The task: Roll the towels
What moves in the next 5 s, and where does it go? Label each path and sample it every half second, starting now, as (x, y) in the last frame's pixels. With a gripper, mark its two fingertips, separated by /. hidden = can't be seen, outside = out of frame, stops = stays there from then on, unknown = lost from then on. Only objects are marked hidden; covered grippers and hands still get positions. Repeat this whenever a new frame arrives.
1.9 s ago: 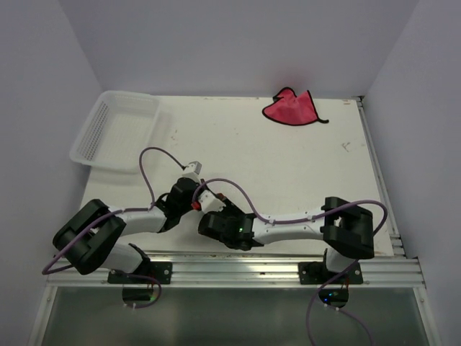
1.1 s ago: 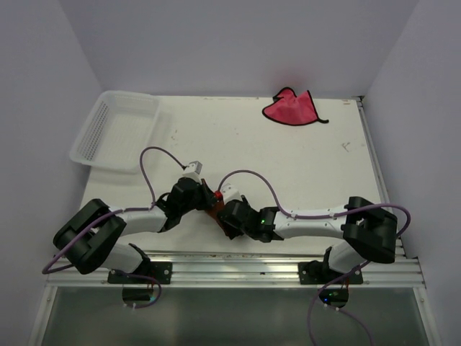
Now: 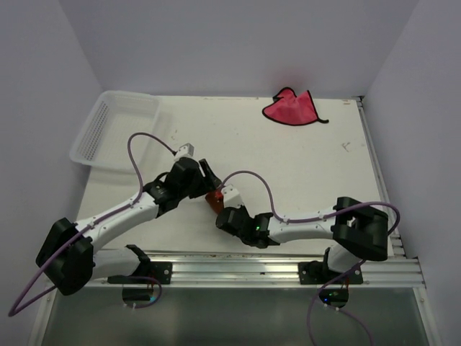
brown rolled towel: (218, 209) (218, 203) (218, 200) (217, 198) (215, 200) (214, 201) (211, 201) (209, 200) (199, 186) (167, 152) (131, 126)
robot's left gripper: (206, 187)/(220, 182) (206, 203)/(221, 193) (203, 206)/(221, 195) (202, 207)/(221, 195) (205, 208)/(224, 197) (209, 209)/(222, 202) (214, 207)/(219, 204) (209, 201)/(214, 198) (193, 188)/(199, 185) (162, 136)/(168, 134) (110, 113)/(117, 111)
robot's right gripper: (232, 219)/(234, 217) (225, 220)/(228, 218) (225, 217)/(228, 216) (224, 217)/(226, 216) (221, 218)/(223, 217) (220, 220)/(223, 219) (215, 221)/(228, 214) (219, 221)/(235, 213) (234, 223)/(251, 216) (241, 221)/(258, 214) (248, 214)/(265, 209)

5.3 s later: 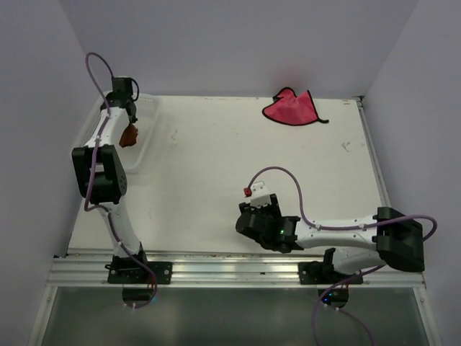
robot's left gripper: (119, 122)/(126, 121) (132, 131)/(138, 131) (127, 131)/(143, 131) (123, 129)/(144, 128) (119, 116)/(142, 113) (120, 81)/(147, 79) (176, 140)/(199, 145) (171, 139)/(194, 144) (175, 145)/(198, 149) (177, 149)/(199, 152) (177, 149)/(199, 153)
robot's right gripper: (250, 211)/(267, 206) (247, 213)/(263, 207) (243, 213)/(259, 206) (241, 211)/(257, 204) (240, 211)/(256, 204) (241, 202)/(257, 196) (259, 183)/(271, 183) (280, 140)/(289, 146) (294, 123)/(301, 132) (296, 120)/(296, 120) (294, 130)/(294, 130)

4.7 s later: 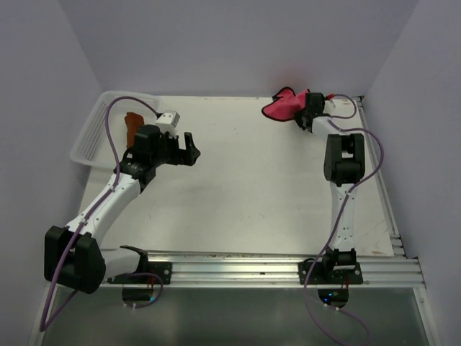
red and black towel: (289, 107) (288, 108) (288, 110) (287, 110) (286, 111) (279, 130) (239, 176) (227, 189) stops
robot's left gripper: (177, 149)/(199, 153) (178, 149)/(200, 153) (177, 149)/(199, 152) (176, 148)/(199, 152) (179, 153)/(201, 156) (178, 152)/(200, 155) (172, 148)/(195, 151) (175, 159)/(198, 159) (173, 163)/(195, 163) stops
robot's right gripper: (295, 121)/(295, 121) (293, 129)/(293, 129) (287, 130)/(287, 130) (281, 111)/(288, 116) (284, 120)/(284, 120) (277, 130)/(277, 130) (241, 175)/(251, 175) (250, 194)/(254, 192) (236, 229)/(242, 225) (227, 222)/(235, 219) (230, 224)/(233, 223)

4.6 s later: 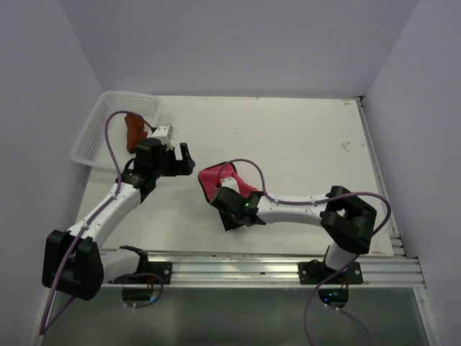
red and black towel: (227, 188) (228, 187) (230, 186) (235, 186) (237, 186) (239, 186) (241, 186) (241, 187) (240, 189) (234, 192) (236, 201)
robot's left gripper: (171, 163)/(194, 163) (172, 163)/(193, 163) (196, 169)/(210, 174) (222, 194)/(233, 203) (230, 196)/(240, 207) (233, 202)/(240, 211) (237, 206)/(242, 212) (234, 203)/(235, 204) (212, 178)/(213, 178) (192, 181)/(193, 181) (193, 190)/(194, 190)
robot's right gripper: (227, 224)/(235, 220) (231, 224)/(232, 224) (253, 214)/(253, 214) (266, 205)/(266, 205) (269, 206)/(269, 206) (272, 205)/(272, 205) (273, 205)/(273, 205) (277, 199)/(277, 199) (285, 172)/(285, 172) (301, 174)/(301, 174) (314, 182)/(314, 182)

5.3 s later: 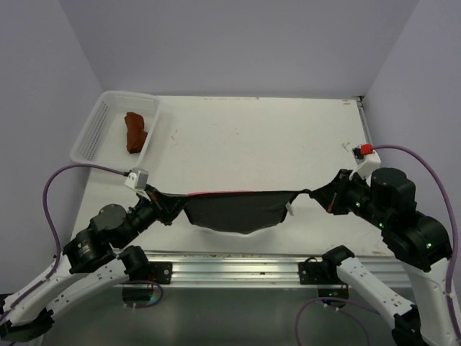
red and black towel: (239, 210) (228, 199) (222, 187) (222, 187) (220, 192) (220, 194) (219, 196) stops
robot's left gripper: (189, 195)/(190, 195) (192, 185)/(192, 185) (190, 158)/(191, 158) (189, 163)/(190, 163) (186, 174)/(189, 174) (181, 177)/(185, 177) (181, 183)/(183, 183) (183, 190)/(183, 190) (181, 197)/(183, 197) (175, 193)/(183, 192) (178, 193)/(184, 192)
robot's right gripper: (313, 191)/(313, 191) (289, 172)/(289, 172) (275, 154)/(275, 154) (274, 156)/(274, 156) (273, 173)/(273, 173) (267, 181)/(267, 181) (269, 191)/(269, 191) (272, 201)/(272, 201) (270, 205)/(270, 205) (266, 206)/(268, 206) (266, 200)/(269, 200)

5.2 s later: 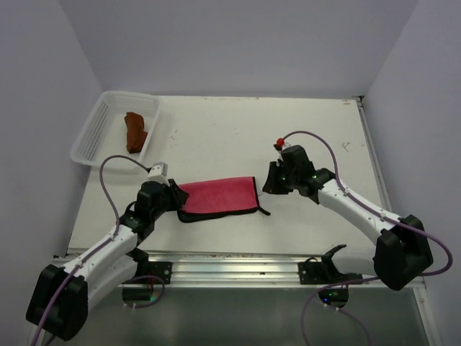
red and black towel: (218, 198) (218, 198) (218, 198) (217, 197) (217, 197) (217, 197) (217, 197) (218, 197) (218, 197) (225, 198) (235, 198)
robot's left gripper: (182, 194)/(187, 194) (183, 192)/(189, 191) (188, 206)/(189, 205) (191, 212)/(193, 212) (186, 210)/(192, 209) (184, 198)/(192, 197) (177, 203)/(186, 201) (175, 207)/(184, 205) (180, 210)/(187, 209) (186, 209)/(186, 209) (186, 208)/(193, 207)
robot's right gripper: (264, 189)/(266, 189) (253, 184)/(253, 184) (251, 186)/(251, 186) (249, 181)/(249, 181) (250, 172)/(253, 172) (253, 196)/(258, 196) (253, 198)/(258, 198) (256, 197)/(256, 197) (257, 197)/(257, 197) (266, 197)/(266, 197) (277, 196)/(277, 196)

